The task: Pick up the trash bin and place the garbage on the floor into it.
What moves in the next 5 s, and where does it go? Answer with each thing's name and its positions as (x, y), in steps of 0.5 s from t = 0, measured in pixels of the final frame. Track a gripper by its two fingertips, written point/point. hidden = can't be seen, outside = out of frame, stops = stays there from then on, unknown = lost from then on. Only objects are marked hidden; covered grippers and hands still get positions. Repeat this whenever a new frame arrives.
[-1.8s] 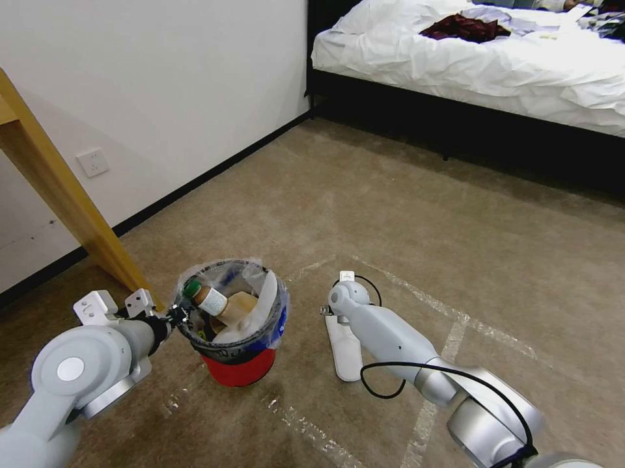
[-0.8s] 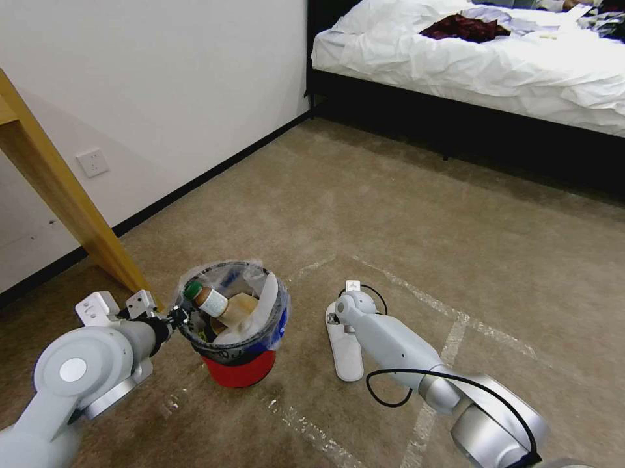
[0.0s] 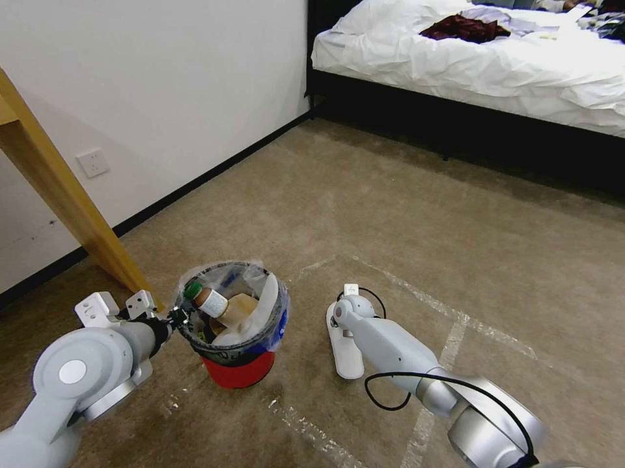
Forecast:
red trash bin with plastic liner: (233, 323) (235, 323) (233, 321) (232, 319) (234, 316) (242, 314) (247, 314) stops
white slipper: (345, 339) (351, 337) (358, 320) (372, 257) (357, 176) (283, 151) (225, 187) (224, 226) (234, 241) (236, 183) (243, 141)
robot's left gripper: (187, 316)/(189, 314) (189, 317)/(191, 316) (187, 314)/(188, 313) (186, 314)/(187, 313) (186, 311)/(188, 310) (196, 308)/(198, 307) (203, 310)/(205, 309) stops
robot's right gripper: (357, 322)/(338, 321) (353, 323)/(348, 323) (355, 316)/(355, 316) (382, 256)/(382, 256) (374, 140)/(374, 140) (282, 123)/(282, 123) (214, 180)/(214, 180) (223, 219)/(223, 219) (231, 240)/(231, 240) (236, 185)/(236, 185) (242, 115)/(242, 115)

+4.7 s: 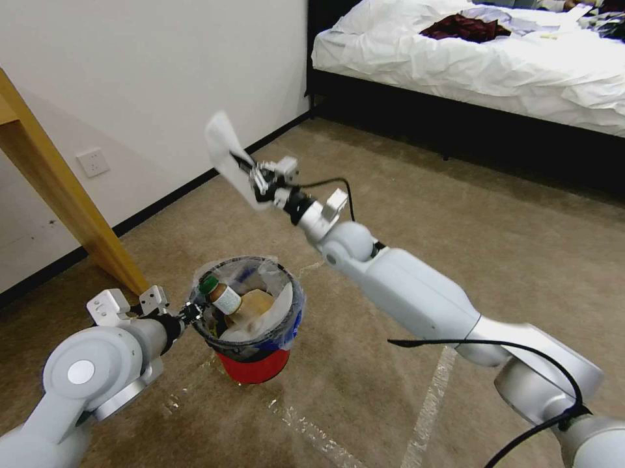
red trash bin with plastic liner: (248, 318) (249, 320) (247, 315) (246, 311) (245, 310) (245, 310) (245, 309) (243, 310) (243, 307) stops
white slipper: (237, 160) (247, 129) (250, 158) (236, 215) (228, 239) (233, 251) (238, 264) (239, 267) (231, 260) (227, 257) (225, 255)
robot's left gripper: (202, 310)/(203, 309) (204, 313)/(205, 312) (202, 309)/(204, 308) (202, 305)/(204, 304) (202, 305)/(204, 303) (201, 305)/(203, 303) (201, 304)/(203, 303) (200, 303)/(202, 302) (199, 301)/(200, 300) (196, 299)/(198, 298) (195, 297)/(196, 295)
robot's right gripper: (236, 158)/(236, 158) (248, 118)/(247, 118) (251, 141)/(251, 141) (236, 205)/(236, 205) (224, 229)/(224, 229) (230, 238)/(230, 238) (236, 254)/(236, 254) (238, 261)/(238, 261) (239, 257)/(235, 261) (246, 237)/(223, 256) (253, 231)/(224, 255)

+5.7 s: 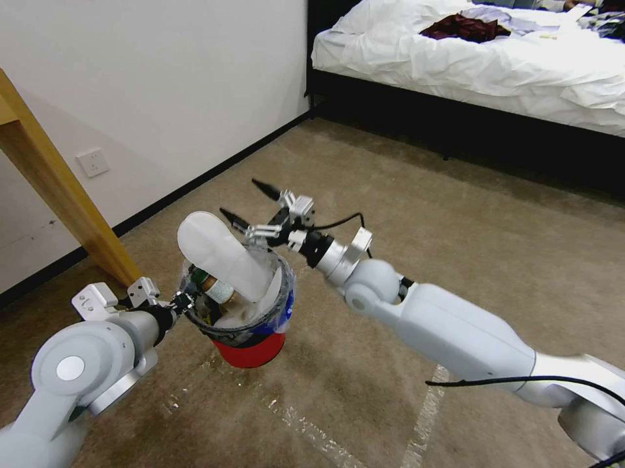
red trash bin with plastic liner: (240, 303) (241, 297) (245, 287) (252, 287) (258, 294) (260, 299) (258, 304) (257, 307) (257, 311) (259, 314) (256, 320)
white slipper: (224, 254) (224, 249) (227, 242) (233, 244) (240, 252) (244, 257) (243, 262) (242, 264) (243, 268) (244, 270) (244, 277)
robot's left gripper: (194, 300)/(195, 298) (197, 293)/(198, 292) (200, 286)/(201, 284) (210, 283)/(211, 281) (217, 290)/(218, 288) (223, 297)/(224, 295) (222, 301)/(223, 300) (221, 304)/(222, 302) (220, 307)/(222, 305) (221, 309)/(223, 307) (215, 315)/(224, 308)
robot's right gripper: (259, 177)/(226, 206) (314, 102)/(275, 125) (358, 112)/(320, 128) (359, 122)/(321, 138) (357, 130)/(320, 146) stops

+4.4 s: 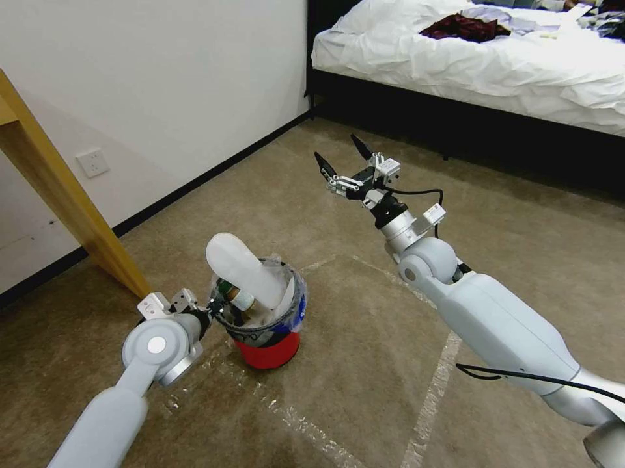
red trash bin with plastic liner: (260, 313) (257, 319) (254, 325) (249, 329) stops
white slipper: (244, 269) (244, 275) (244, 282) (241, 287) (235, 289) stops
robot's left gripper: (222, 307)/(223, 306) (216, 315)/(223, 308) (212, 321)/(222, 312) (207, 328)/(222, 314) (196, 336)/(225, 310) (194, 337)/(224, 309) (184, 341)/(217, 314) (176, 315)/(212, 291) (155, 233)/(202, 224) (143, 211)/(194, 208) (148, 216)/(197, 213)
robot's right gripper: (355, 137)/(319, 155) (356, 133)/(320, 152) (358, 131)/(322, 149) (359, 132)/(323, 150) (358, 135)/(323, 152) (358, 136)/(323, 154) (361, 135)/(325, 153) (365, 143)/(330, 159) (396, 154)/(357, 158) (444, 200)/(400, 202) (449, 219)/(405, 220)

